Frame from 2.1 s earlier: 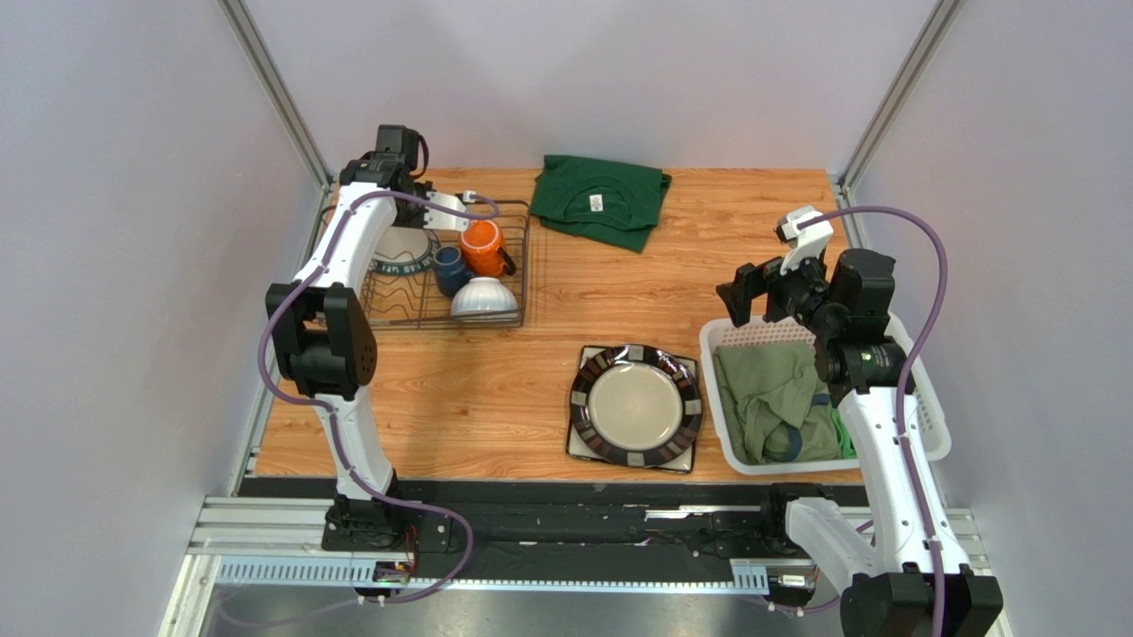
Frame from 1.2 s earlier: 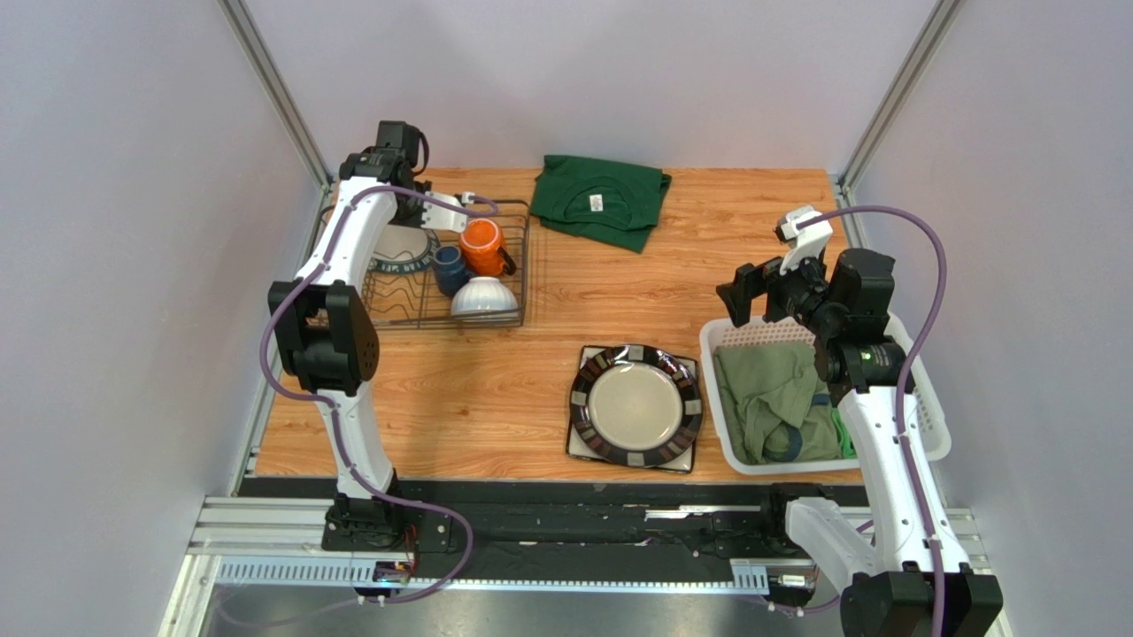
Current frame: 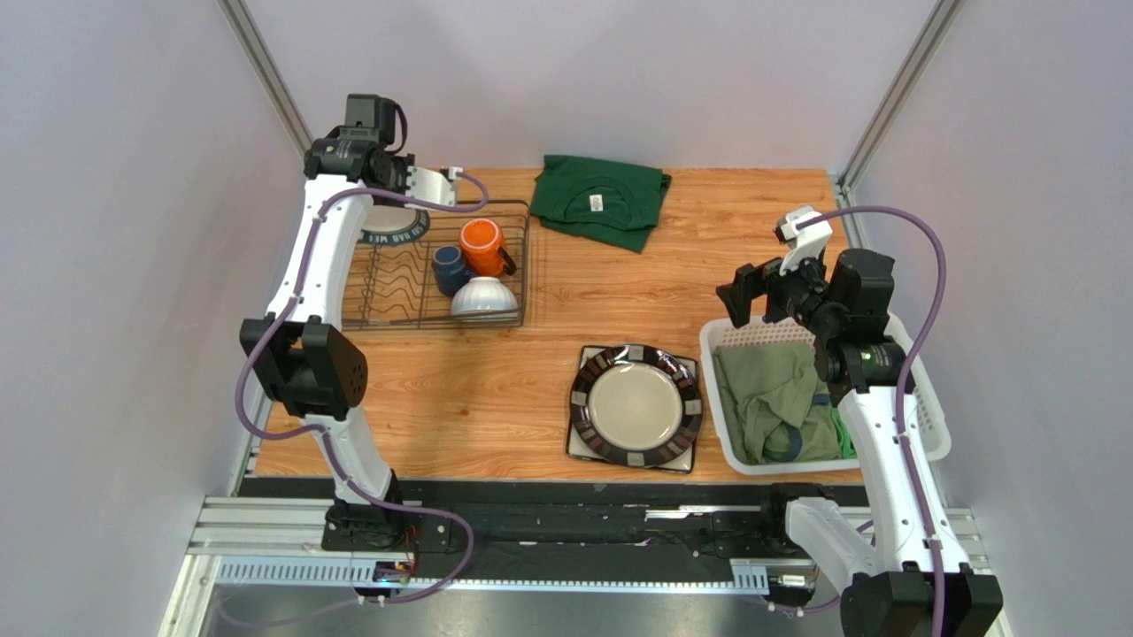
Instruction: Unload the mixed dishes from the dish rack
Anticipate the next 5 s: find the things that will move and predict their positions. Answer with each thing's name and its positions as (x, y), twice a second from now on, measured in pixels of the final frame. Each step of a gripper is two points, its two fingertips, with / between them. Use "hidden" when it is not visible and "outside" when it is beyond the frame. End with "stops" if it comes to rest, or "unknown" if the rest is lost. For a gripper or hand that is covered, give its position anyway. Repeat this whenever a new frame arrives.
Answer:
white plate with green lettered rim: (391, 221) (393, 209) (456, 237) (514, 264) (548, 289) (576, 312) (600, 340) (619, 362) (624, 368) (629, 377) (633, 387)
robot's left gripper: (364, 183)/(363, 185) (358, 178)/(359, 180) (410, 220)/(411, 221) (468, 256)/(468, 256) (505, 289)/(506, 289) (536, 307)/(537, 307) (560, 332)/(561, 332) (583, 347)/(584, 348) (592, 352)/(593, 353) (597, 360)/(597, 360) (602, 366)/(603, 366)

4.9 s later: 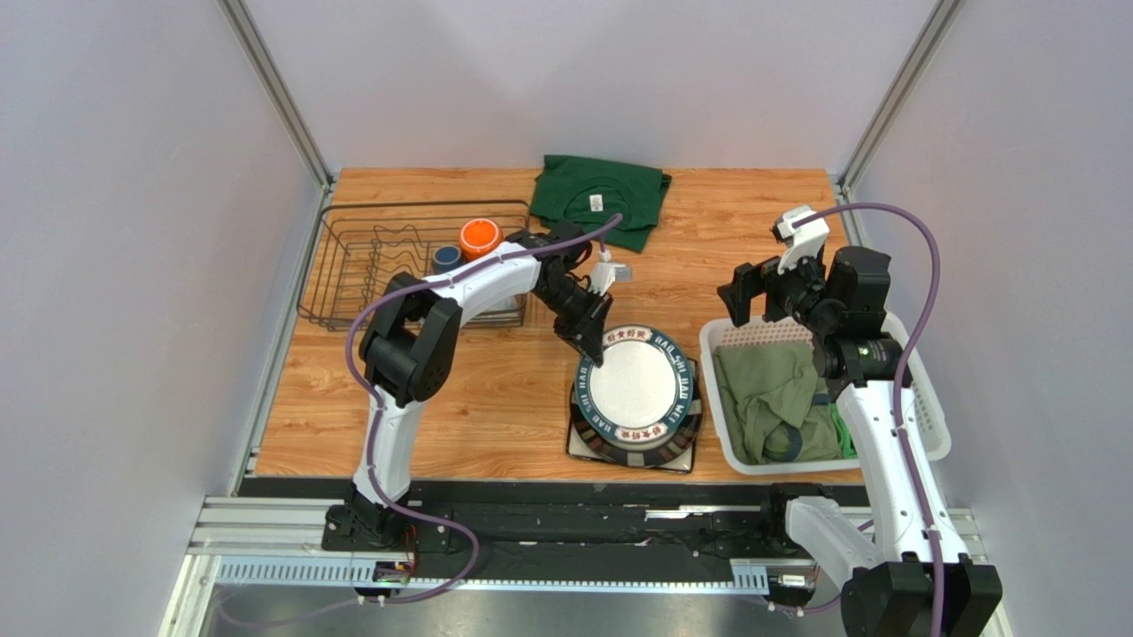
robot's left gripper: (602, 365)/(603, 366) (596, 368)/(602, 372) (593, 370)/(602, 376) (595, 373)/(608, 385) (587, 365)/(601, 379) (575, 349)/(588, 365) (565, 309)/(580, 333) (498, 281)/(523, 325) (464, 264)/(477, 312) (477, 273)/(476, 322) (482, 275)/(478, 322)

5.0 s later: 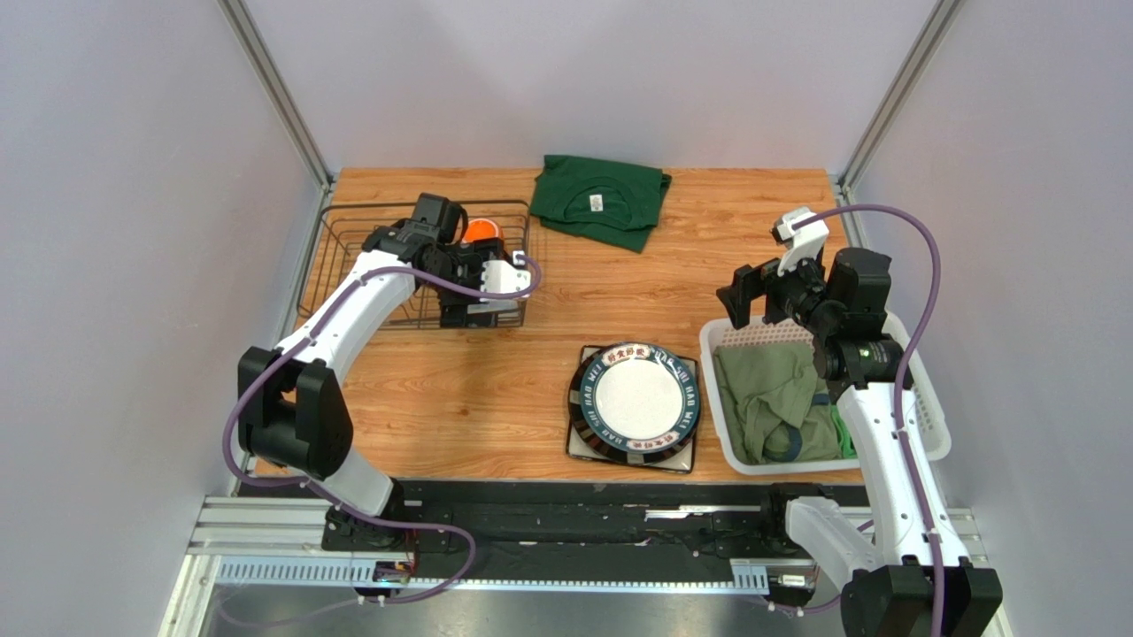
robot's right gripper: (719, 291)/(767, 269) (719, 291)/(767, 269) (719, 291)/(767, 269) (719, 291)/(767, 269) (719, 291)/(767, 269) (719, 291)/(768, 269) (719, 291)/(768, 269) (719, 291)/(768, 269) (719, 291)/(768, 269) (718, 290)/(766, 269) (661, 322)/(702, 289)

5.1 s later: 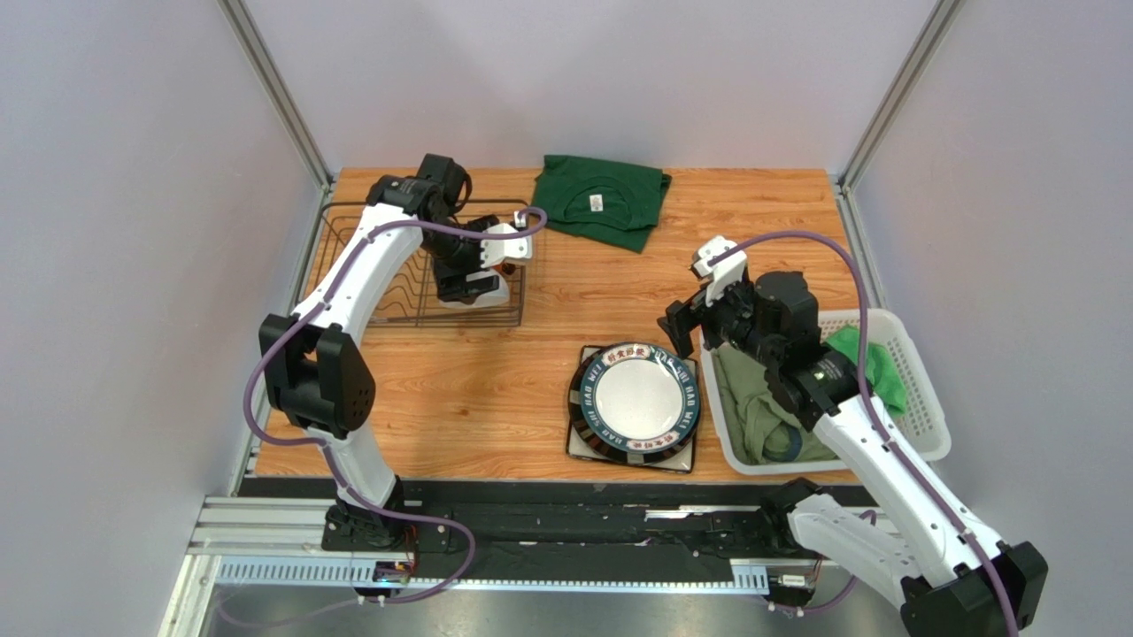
white bowl: (476, 288) (480, 285) (486, 281) (494, 280) (501, 285) (502, 295) (507, 304) (511, 310) (518, 317) (527, 338) (526, 364)
robot's left gripper: (473, 265)/(472, 302) (474, 262)/(477, 300) (475, 255)/(481, 294) (480, 257)/(489, 297) (489, 260)/(498, 299) (493, 270)/(502, 309) (497, 277)/(506, 314) (497, 278)/(508, 312) (496, 268)/(507, 301) (470, 239)/(492, 283) (410, 220)/(453, 258)
robot's right gripper: (658, 321)/(699, 289) (622, 317)/(659, 282) (575, 307)/(608, 269) (549, 312)/(578, 275) (531, 314)/(557, 278) (525, 303)/(548, 271) (529, 290)/(539, 277) (535, 284)/(539, 279) (538, 285)/(541, 282) (545, 305)/(547, 302) (535, 336)/(536, 332)

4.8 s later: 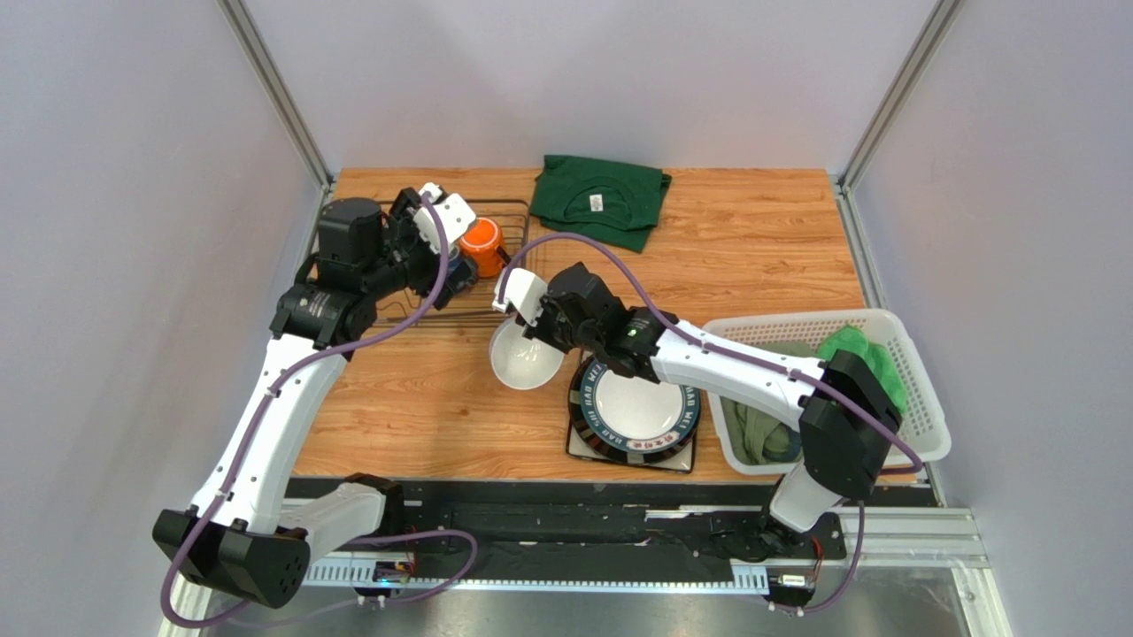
white bowl: (526, 354) (526, 388) (526, 407) (525, 410) (520, 406) stops
robot's left gripper: (433, 228)/(469, 270) (366, 206)/(420, 236) (366, 209)/(420, 238) (368, 214)/(421, 243) (371, 219)/(423, 248) (373, 222)/(424, 251) (374, 223)/(425, 252) (385, 212)/(433, 241) (407, 206)/(449, 231) (425, 230)/(462, 252) (432, 244)/(467, 266)
robot's right gripper: (537, 322)/(539, 319) (535, 362)/(536, 359) (529, 381)/(530, 378) (529, 383)/(530, 379) (529, 385)/(531, 375) (531, 386)/(533, 372) (529, 385)/(535, 357) (522, 358)/(534, 313) (534, 340)/(553, 290) (542, 327)/(565, 279) (542, 327)/(565, 279)

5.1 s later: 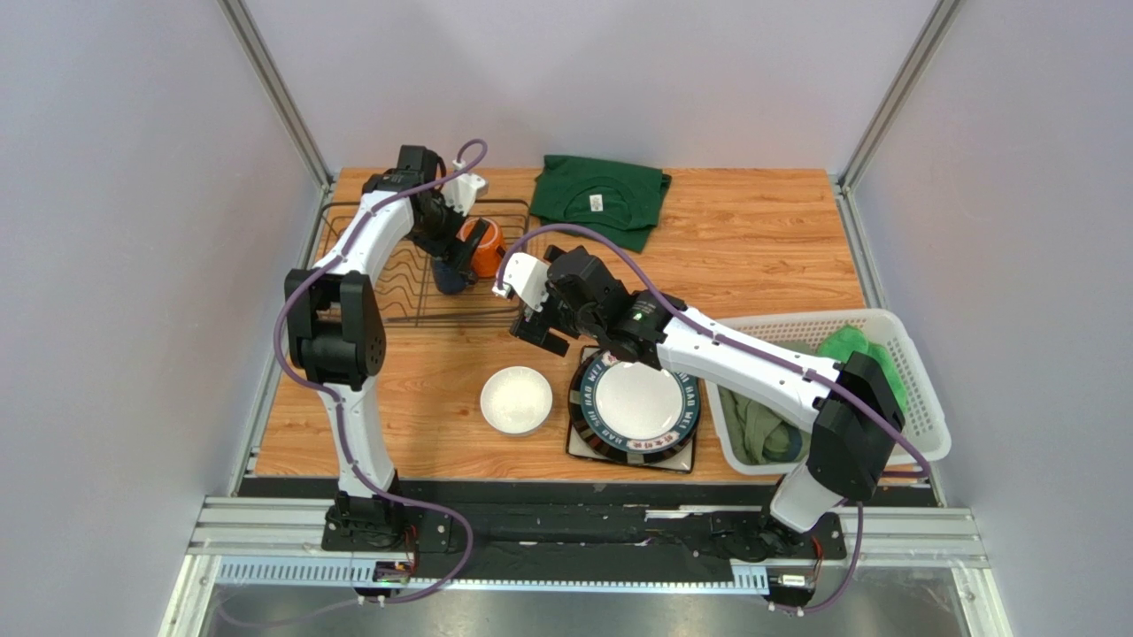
dark blue mug: (451, 269) (451, 269) (451, 269) (452, 270) (452, 273) (454, 271) (468, 268) (482, 265) stops
robot's left gripper: (434, 248)/(467, 270) (435, 256)/(467, 277) (434, 254)/(464, 275) (438, 255)/(461, 272) (439, 261)/(462, 277) (435, 253)/(459, 268) (455, 255)/(477, 265) (471, 255)/(485, 258) (483, 257)/(489, 257) stops
robot's right gripper: (543, 328)/(565, 279) (544, 330)/(566, 282) (545, 331)/(567, 283) (545, 331)/(567, 283) (545, 333)/(566, 285) (545, 331)/(568, 284) (565, 298)/(598, 259) (566, 284)/(599, 253) (556, 288)/(580, 265) (542, 274)/(559, 256) (533, 266)/(543, 253)

